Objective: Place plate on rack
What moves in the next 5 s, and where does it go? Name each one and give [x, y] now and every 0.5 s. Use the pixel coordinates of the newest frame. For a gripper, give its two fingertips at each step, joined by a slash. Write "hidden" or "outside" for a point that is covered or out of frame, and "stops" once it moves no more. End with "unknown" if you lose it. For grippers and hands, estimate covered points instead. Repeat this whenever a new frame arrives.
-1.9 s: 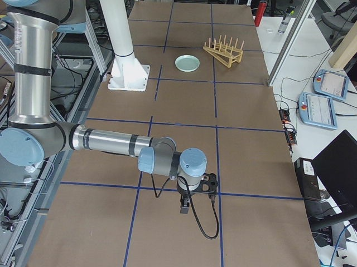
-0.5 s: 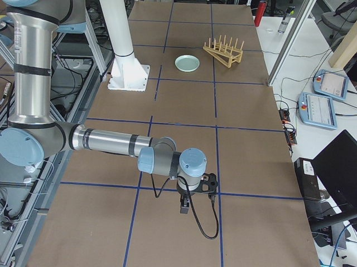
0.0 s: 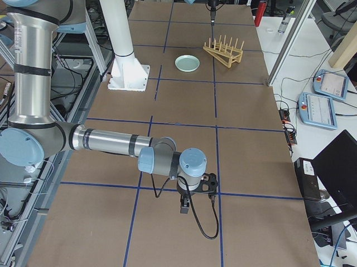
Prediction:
pale green plate: [187, 63] [187, 63] [187, 63] [187, 63] [187, 63] [187, 63] [187, 63] [190, 59] [197, 50] [204, 40] [216, 33]
right gripper: [213, 26]/[213, 23] [203, 46]/[204, 44] [194, 67]/[195, 64] [191, 72]/[192, 69] [190, 72]/[191, 70] [189, 73]/[190, 70] [189, 72]/[190, 70] [193, 65]/[193, 64] [200, 51]/[201, 50] [208, 36]/[209, 35] [222, 26]/[222, 25]

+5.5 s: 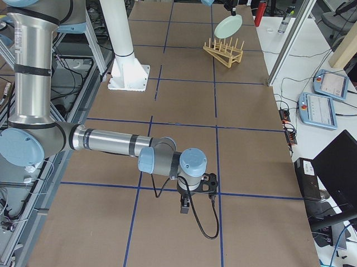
pale green plate: [228, 27] [232, 28] [235, 30] [239, 32] [237, 36] [235, 40] stops
right gripper: [234, 16]/[234, 15] [237, 17]/[236, 16] [240, 18]/[239, 18] [243, 19]/[242, 19] [240, 24]/[239, 24] [238, 29]/[237, 28] [238, 31]/[236, 29] [231, 30]/[229, 28] [224, 28]/[222, 27] [216, 27]/[216, 25] outside

